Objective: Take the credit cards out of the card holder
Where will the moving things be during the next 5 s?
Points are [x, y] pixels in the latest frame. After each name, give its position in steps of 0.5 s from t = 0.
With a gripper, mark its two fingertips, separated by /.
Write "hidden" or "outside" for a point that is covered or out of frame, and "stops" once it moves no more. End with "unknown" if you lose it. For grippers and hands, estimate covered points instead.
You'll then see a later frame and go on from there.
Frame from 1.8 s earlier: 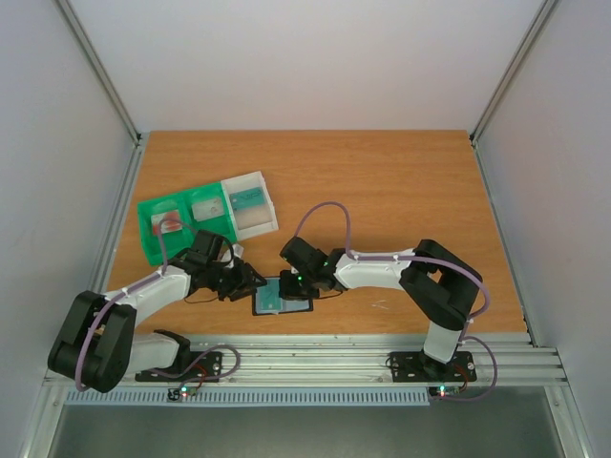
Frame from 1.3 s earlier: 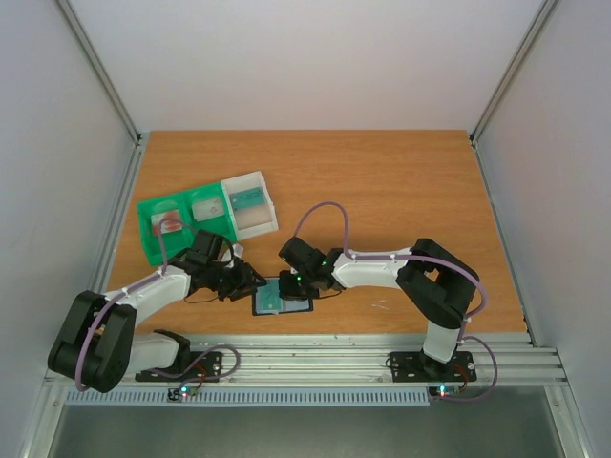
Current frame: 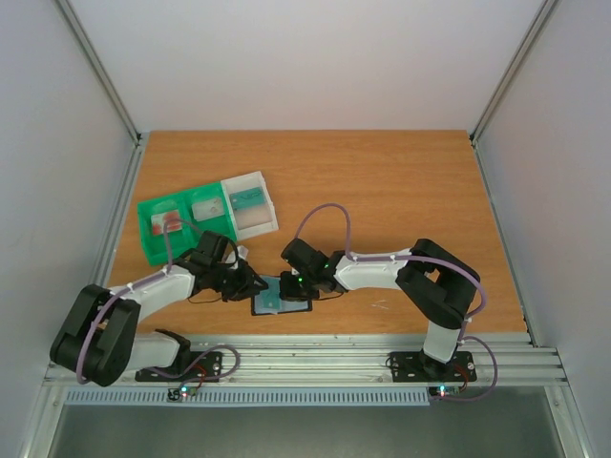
robot's left gripper: [263, 290]/[268, 286] [266, 289]/[272, 284] [271, 289]/[277, 284] [277, 288]/[284, 283] [280, 284]/[287, 280] [275, 287]/[282, 283] [275, 289]/[281, 286] [278, 289]/[280, 288] [278, 289]/[280, 288] [278, 289]/[280, 288] [270, 289]/[276, 285]
robot's right gripper: [281, 296]/[281, 296] [279, 296]/[280, 296] [281, 297]/[283, 297] [295, 288]/[299, 288] [301, 284]/[305, 284] [295, 289]/[299, 289] [295, 292]/[299, 292] [289, 290]/[294, 290] [294, 290]/[301, 291] stops

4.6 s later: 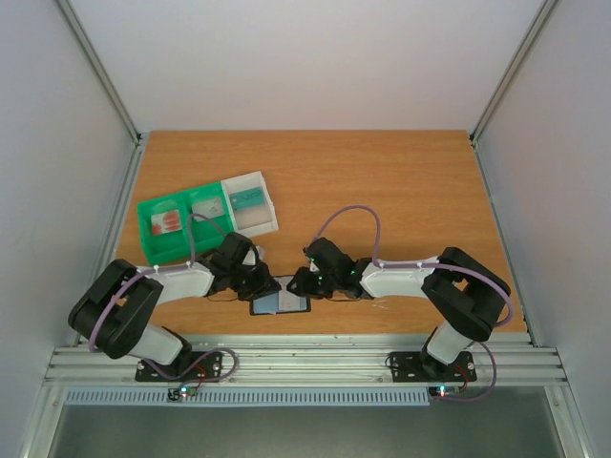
black card holder: [280, 295] [280, 295] [283, 294] [286, 293] [288, 293] [290, 292] [294, 292] [295, 292] [294, 291] stops
white patterned card: [290, 294] [290, 294] [292, 294] [296, 293] [298, 292] [299, 291] [303, 290] [303, 290] [301, 290] stops
robot's left gripper: [278, 289]/[280, 288] [267, 288]/[273, 284] [253, 294]/[259, 291] [255, 297]/[260, 295] [258, 297]/[262, 295] [259, 297]/[262, 295] [261, 297]/[265, 295] [265, 284]/[272, 280] [280, 280]/[286, 276] [279, 283]/[286, 278] [284, 281]/[289, 277]
robot's right gripper: [288, 288]/[295, 289] [294, 290]/[302, 292] [295, 290]/[303, 292] [297, 290]/[306, 292] [298, 291]/[307, 292] [292, 290]/[301, 291] [284, 283]/[293, 285] [300, 284]/[311, 284] [307, 288]/[314, 288] [307, 289]/[309, 289] [305, 290]/[307, 290]

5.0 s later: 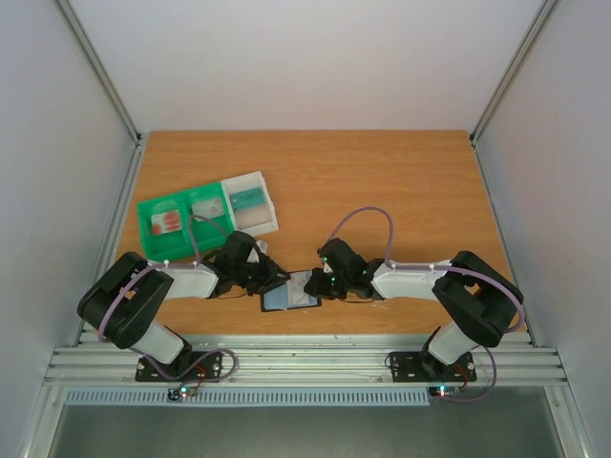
white patterned card: [298, 289] [298, 289] [298, 289] [298, 290] [295, 291] [293, 293] [291, 293] [291, 293] [285, 291] [276, 287] [281, 290]
robot's left gripper: [284, 281]/[289, 277] [285, 281]/[290, 277] [285, 281]/[290, 277] [288, 280]/[288, 280] [284, 282]/[284, 282] [279, 285]/[279, 285] [274, 287]/[281, 282] [278, 285]/[284, 280] [279, 280]/[279, 280] [266, 271]/[266, 271] [277, 272]/[278, 272]
robot's right gripper: [305, 290]/[308, 290] [309, 286]/[313, 287] [309, 290]/[309, 290] [309, 290]/[309, 290] [310, 289]/[310, 289] [312, 290]/[315, 290] [301, 292]/[304, 292] [299, 290]/[301, 290] [299, 290]/[301, 290] [303, 289]/[306, 289] [299, 280]/[307, 275]

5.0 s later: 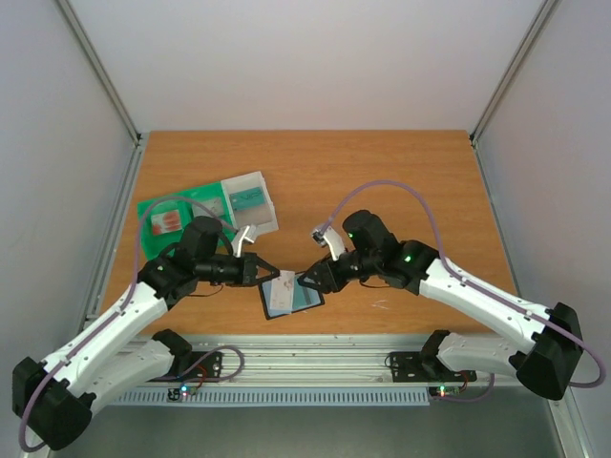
white patterned card: [282, 290] [284, 301] [281, 291] [274, 268] [275, 249] [279, 231] [280, 221] [278, 225] [269, 221] [250, 210] [218, 205]
robot's left gripper: [278, 273]/[278, 273] [285, 284]/[285, 284] [278, 280]/[285, 281] [251, 254]/[264, 250] [250, 253]/[257, 245] [262, 239]/[263, 234] [262, 236]/[263, 233] [264, 232]/[264, 232] [258, 233]/[258, 233] [242, 217]/[242, 217] [206, 206]/[206, 206]
robot's right gripper: [299, 281]/[307, 275] [296, 293]/[301, 286] [293, 293]/[293, 293] [287, 265]/[287, 265] [290, 233]/[290, 233] [294, 226]/[294, 226] [294, 222]/[294, 222] [293, 224]/[294, 225] [304, 240]/[319, 248] [316, 254]/[336, 258] [319, 262]/[341, 264]

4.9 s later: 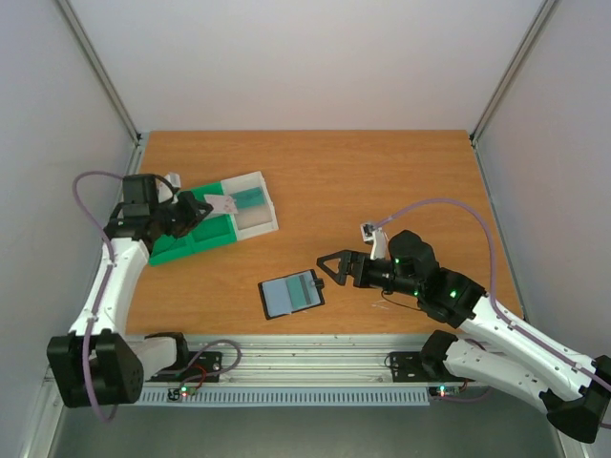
white patterned card: [221, 205] [201, 201] [203, 204] [205, 206] stops
robot's left gripper: [211, 208]/[211, 207] [193, 202]/[193, 202] [193, 200]/[194, 200] [195, 201]/[195, 201] [195, 203]/[198, 199] [188, 208]/[199, 196] [192, 218]/[202, 208] [222, 250]/[231, 243] [240, 280]/[250, 273] [249, 290]/[257, 283] [258, 293]/[263, 287]
robot's right gripper: [319, 261]/[341, 263] [319, 263]/[342, 265] [317, 264]/[342, 266] [324, 264]/[350, 266] [329, 263]/[356, 265] [332, 260]/[362, 259] [322, 274]/[339, 273] [315, 285]/[323, 285] [310, 291]/[320, 291] [309, 292]/[317, 292] [308, 293]/[313, 293]

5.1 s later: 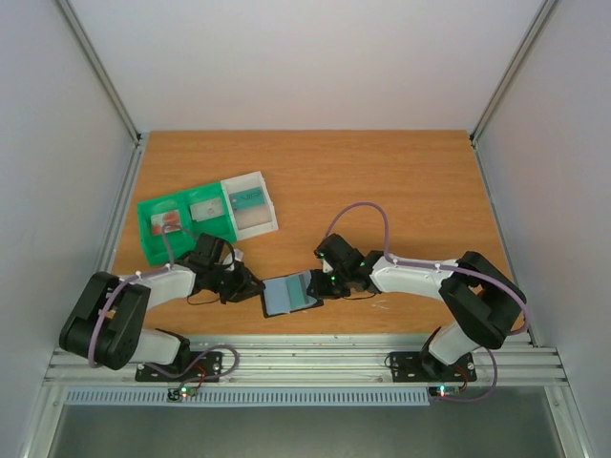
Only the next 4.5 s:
teal card: [298, 291] [299, 292] [299, 292] [300, 292] [298, 292] [286, 294] stops
robot's right gripper: [307, 293]/[312, 293] [302, 294]/[310, 294] [307, 287]/[316, 286] [304, 289]/[313, 288] [300, 290]/[310, 290] [276, 293]/[284, 293] [288, 290]/[293, 290] [290, 291]/[294, 291] [287, 292]/[290, 292] [294, 292]/[294, 292]

